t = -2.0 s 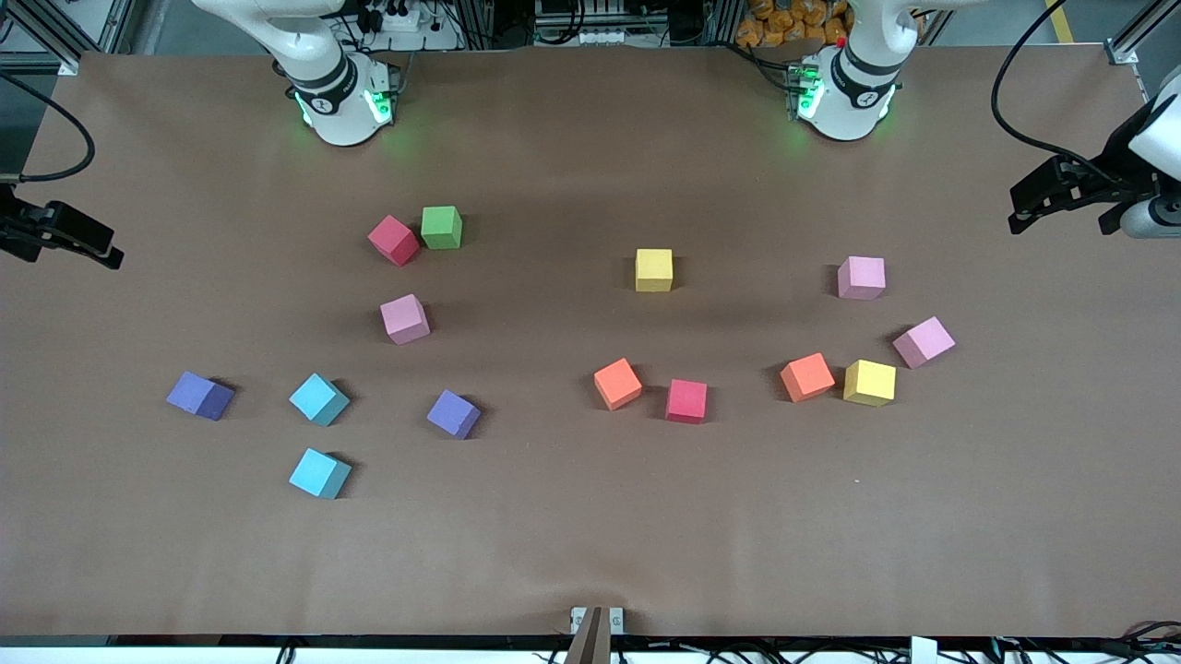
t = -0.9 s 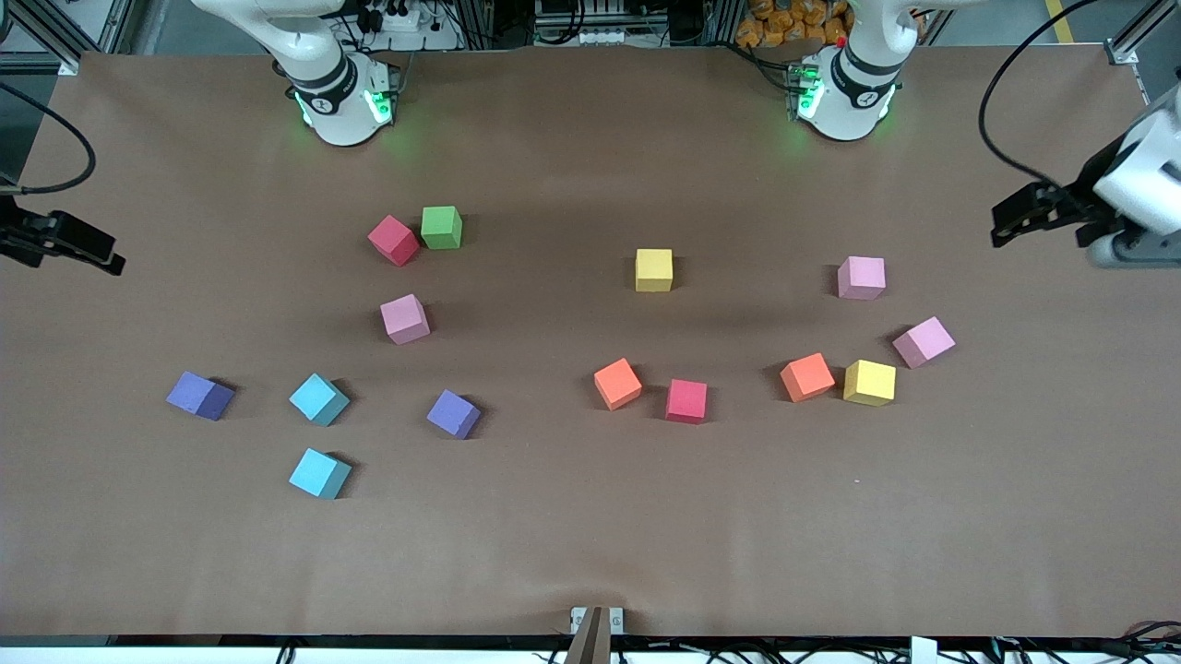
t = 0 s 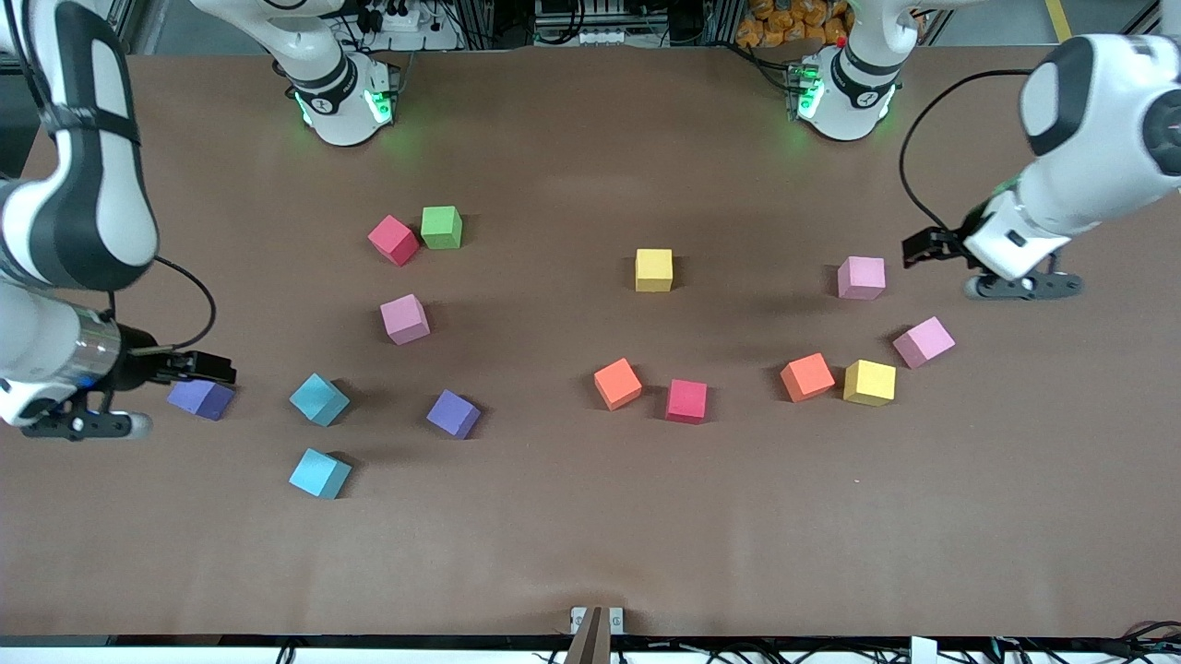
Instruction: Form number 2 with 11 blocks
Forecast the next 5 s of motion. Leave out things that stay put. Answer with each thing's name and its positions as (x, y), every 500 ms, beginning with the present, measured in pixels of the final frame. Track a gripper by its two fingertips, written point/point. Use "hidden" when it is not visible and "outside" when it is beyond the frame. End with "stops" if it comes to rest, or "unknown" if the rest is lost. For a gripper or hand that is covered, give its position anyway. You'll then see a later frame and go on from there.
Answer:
pink block: (862, 277) (862, 277) (862, 277) (862, 277) (862, 277) (862, 277) (862, 277) (859, 282) (826, 287) (719, 240) (612, 193)
cyan block: (319, 400) (319, 400) (319, 400) (319, 400) (319, 400) (319, 400) (319, 400) (319, 400) (317, 400) (298, 399) (279, 397)
robot's left gripper: (907, 265)/(966, 264) (838, 249)/(890, 248) (843, 263)/(892, 263) (847, 274)/(893, 277) (843, 274)/(890, 277) (840, 277)/(886, 281) (846, 282)/(877, 285) (852, 289)/(882, 288) (819, 299)/(845, 288) (714, 250)/(741, 235) (587, 183)/(618, 175)
robot's right gripper: (172, 378)/(231, 377) (209, 415)/(266, 408) (228, 416)/(282, 414) (248, 402)/(294, 418) (275, 390)/(309, 421) (280, 388)/(314, 419) (291, 385)/(326, 414) (300, 382)/(334, 410) (314, 384)/(336, 401) (313, 386)/(334, 401) (284, 389)/(308, 399)

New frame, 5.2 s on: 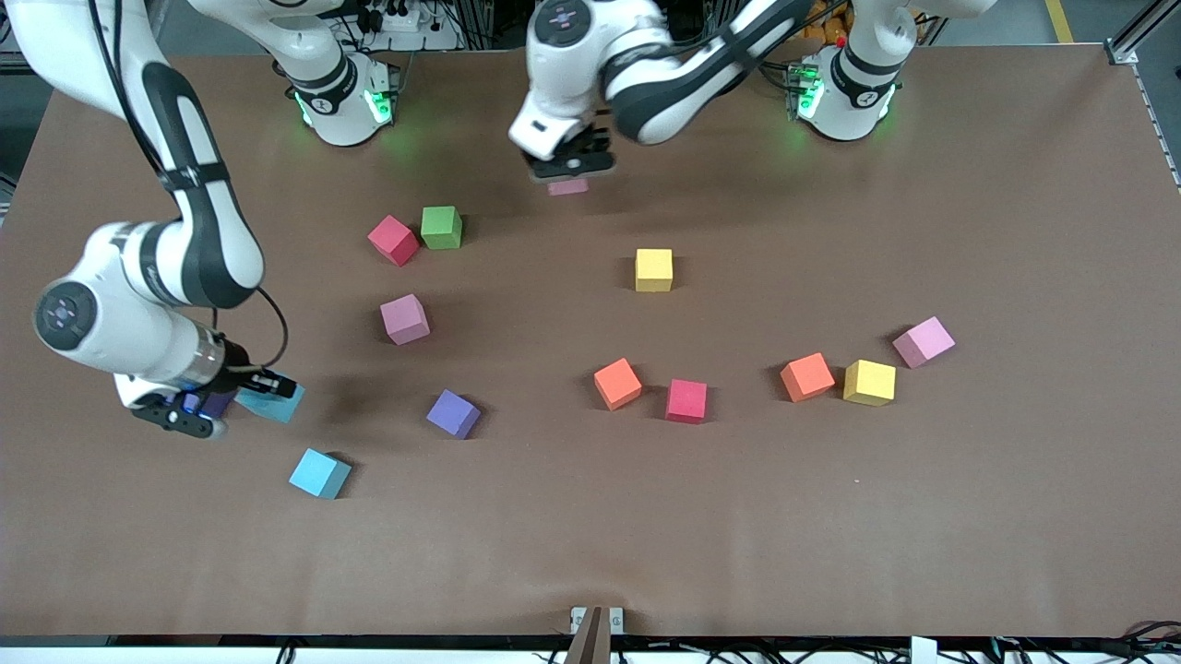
pink block: (567, 173) (526, 188) (526, 184) stops
cyan block: (271, 397) (234, 380) (229, 369) (232, 366) (236, 366) (242, 365) (268, 354) (344, 326) (447, 276) (517, 208) (549, 170)
robot's left gripper: (550, 174)/(581, 169) (509, 187)/(537, 187) (507, 183)/(534, 185) (508, 180)/(534, 181) (501, 182)/(543, 183) (485, 180)/(530, 180) (524, 220)/(573, 210) (584, 267)/(633, 255) (623, 279)/(672, 274) (626, 275)/(674, 272) (632, 271)/(678, 269)
robot's right gripper: (264, 383)/(290, 391) (227, 365)/(254, 373) (220, 353)/(248, 358) (224, 352)/(253, 357) (229, 352)/(258, 357) (233, 352)/(262, 357) (253, 346)/(285, 344) (316, 332)/(346, 317) (425, 279)/(448, 255) (504, 215)/(517, 190) (534, 182)/(539, 158)

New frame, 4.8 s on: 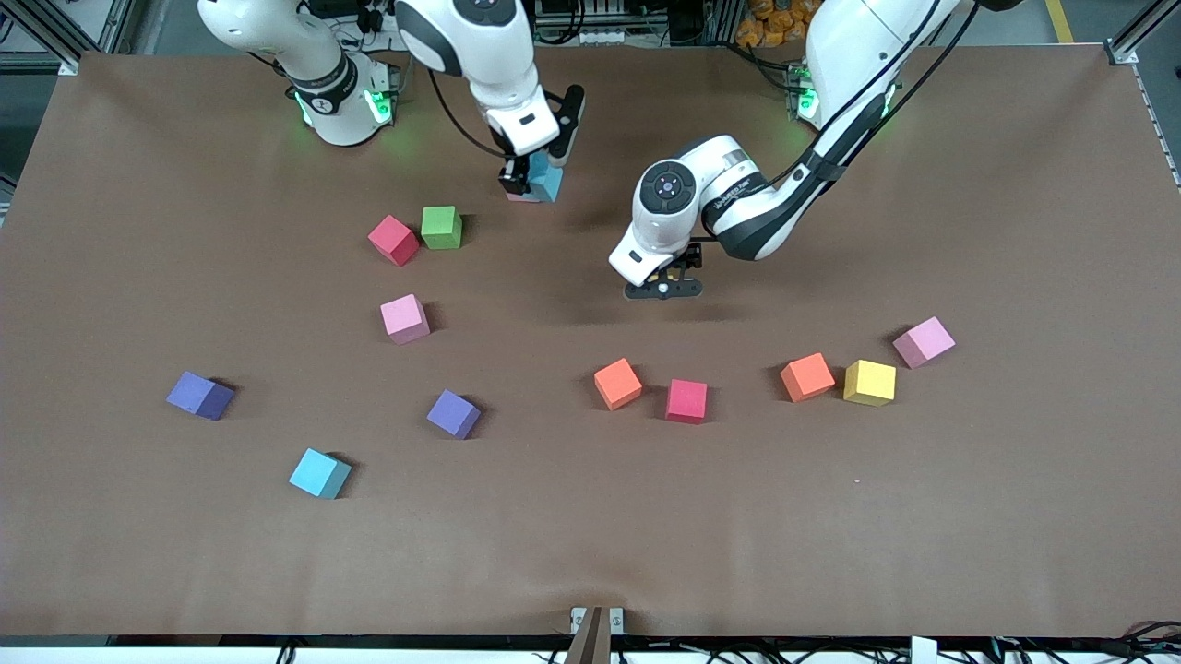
robot's left gripper: (631, 272)/(678, 269) (632, 270)/(678, 269) (642, 269)/(673, 269) (647, 274)/(677, 272) stops
robot's right gripper: (524, 190)/(532, 166) (549, 180)/(552, 157) (549, 186)/(551, 164) (550, 184)/(552, 162) (549, 188)/(550, 166) (548, 189)/(550, 168) (544, 188)/(548, 168) (544, 192)/(547, 172) (545, 197)/(547, 178) stops

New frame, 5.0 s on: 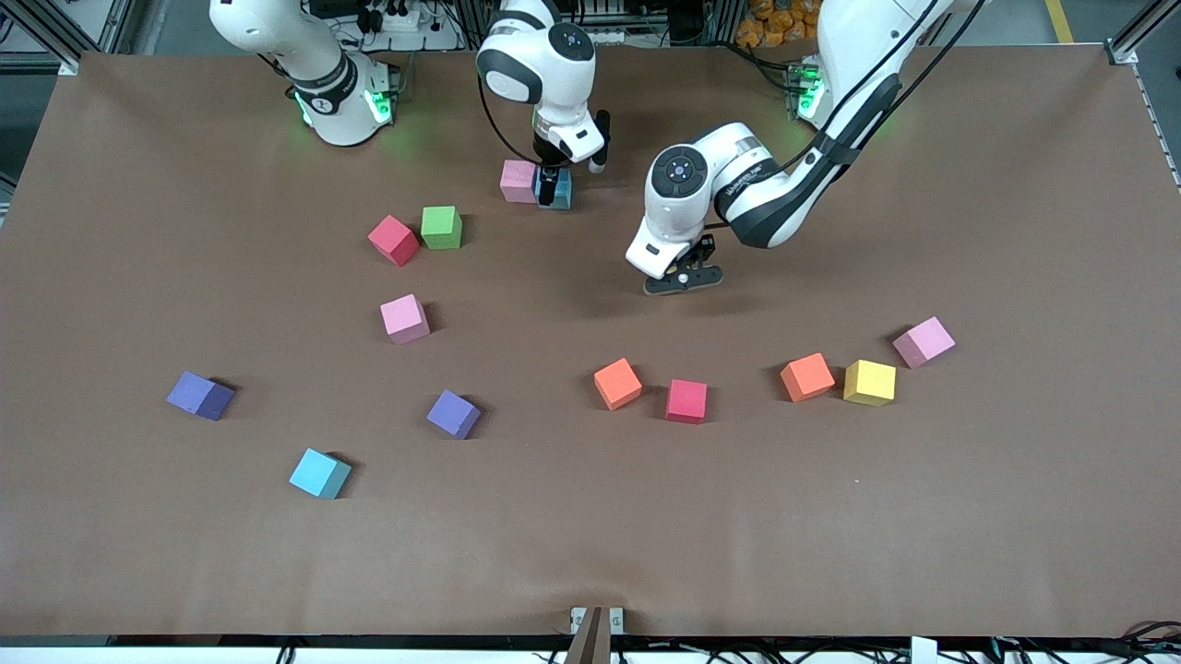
yellow block: hidden hidden hidden hidden (644, 185) (621, 194) (612, 195) (606, 190) (600, 180) (602, 201) (595, 199)
robot's left gripper: (655, 271)/(684, 266) (660, 267)/(689, 261) (660, 248)/(690, 241) (652, 212)/(681, 201) (627, 185)/(651, 168) (611, 199)/(626, 175) (608, 205)/(610, 177) (605, 200)/(606, 174) (596, 186)/(598, 161) (597, 209)/(600, 185) (590, 207)/(593, 183)
robot's right gripper: (544, 202)/(549, 167) (546, 199)/(551, 164) (542, 188)/(547, 151) (481, 163)/(497, 121) (394, 208)/(434, 168) (317, 302)/(376, 282) (332, 344)/(388, 338) (358, 323)/(408, 313) (364, 316)/(412, 305) (375, 318)/(422, 306) (377, 319)/(424, 306)

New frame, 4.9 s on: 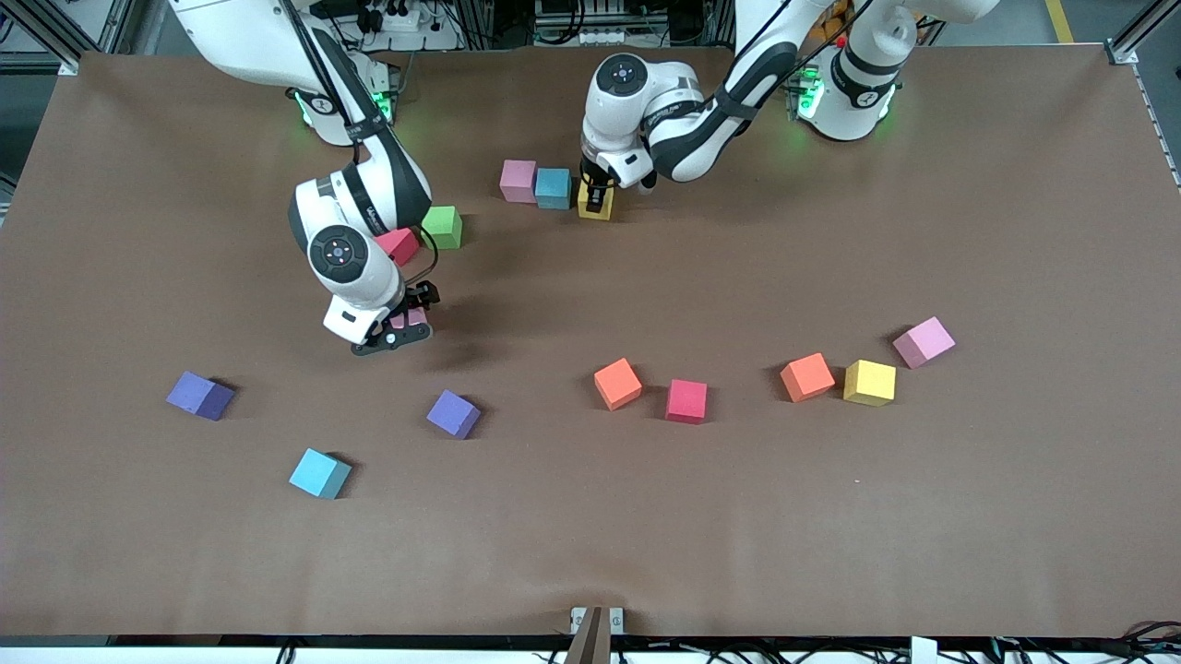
pink block: (404, 319) (405, 319) (406, 319) (406, 319) (406, 316) (400, 304) (395, 291) (392, 281) (393, 277) stops
robot's right gripper: (376, 318)/(424, 306) (382, 322)/(425, 310) (388, 326)/(423, 316) (390, 327)/(422, 318) (388, 323)/(419, 315) (386, 312)/(418, 303) (374, 292)/(407, 284) (374, 286)/(408, 277) (376, 276)/(411, 268) stops

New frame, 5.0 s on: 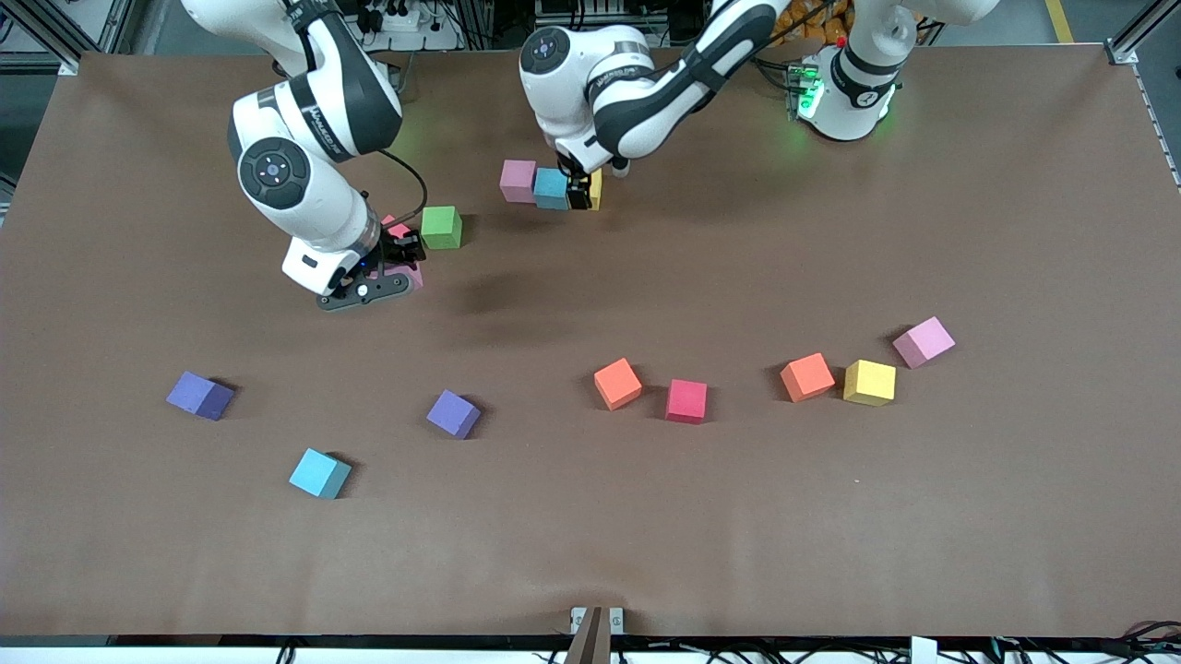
pink block: (397, 271) (422, 267) (494, 251) (523, 241) (552, 232) (580, 223) stops
robot's left gripper: (585, 203)/(590, 162) (612, 259)/(611, 212) (664, 320)/(661, 269) (764, 383)/(752, 329) (840, 415)/(818, 364) (812, 390)/(796, 342) (819, 391)/(801, 345) (827, 396)/(807, 350) (829, 396)/(807, 351) (822, 393)/(804, 351) (812, 389)/(803, 360)
robot's right gripper: (377, 274)/(412, 265) (403, 265)/(438, 261) (477, 245)/(510, 248) (530, 236)/(561, 239) (557, 229)/(587, 231) (566, 220)/(595, 221) (569, 213)/(598, 214) stops

